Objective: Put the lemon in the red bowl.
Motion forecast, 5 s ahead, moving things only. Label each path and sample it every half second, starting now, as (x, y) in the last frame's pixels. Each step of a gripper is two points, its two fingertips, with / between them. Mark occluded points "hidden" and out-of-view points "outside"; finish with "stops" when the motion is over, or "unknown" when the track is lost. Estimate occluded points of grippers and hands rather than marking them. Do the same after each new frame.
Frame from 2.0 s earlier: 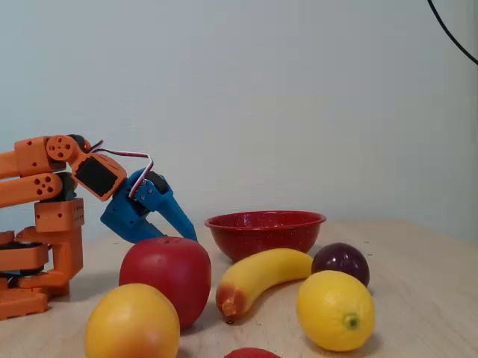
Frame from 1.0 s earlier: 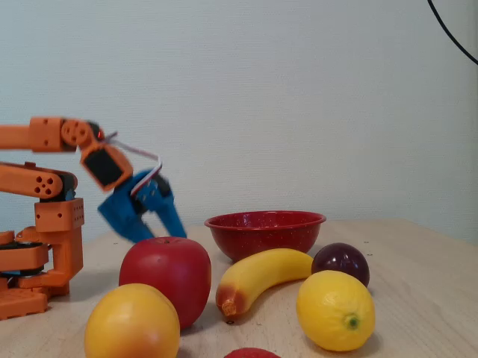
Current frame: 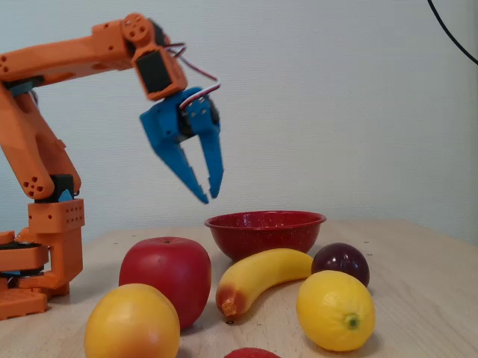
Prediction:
blue gripper: (207, 202)/(214, 197) (225, 211)/(245, 206) (243, 220)/(277, 214) (255, 240)/(344, 207) (258, 272)/(388, 216) (269, 306)/(406, 239) (282, 329)/(418, 257) (289, 345)/(423, 272) (291, 348)/(419, 286) (290, 349)/(410, 302) (287, 354)/(401, 317)

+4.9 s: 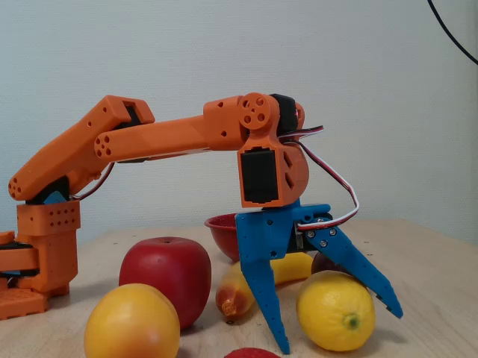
yellow lemon: (335, 310) (335, 310) (331, 311) (329, 313) (313, 247) (296, 181) (279, 116) (271, 144) (269, 193) (282, 228) (280, 231)
blue gripper: (287, 354)/(400, 317) (287, 354)/(403, 315) (288, 354)/(397, 321) (295, 347)/(385, 324) (285, 280)/(363, 253) (275, 213)/(341, 181) (265, 146)/(319, 109) (261, 170)/(301, 137) (255, 213)/(292, 184) (249, 217)/(287, 196) (255, 166)/(259, 159)

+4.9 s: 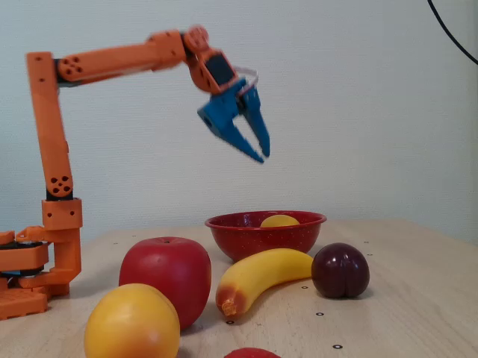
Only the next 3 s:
blue gripper: (263, 163)/(267, 157) (222, 177)/(227, 171) (216, 218)/(221, 211) (207, 246)/(211, 239) (194, 251)/(200, 243) (189, 251)/(196, 242) (189, 251)/(196, 242)

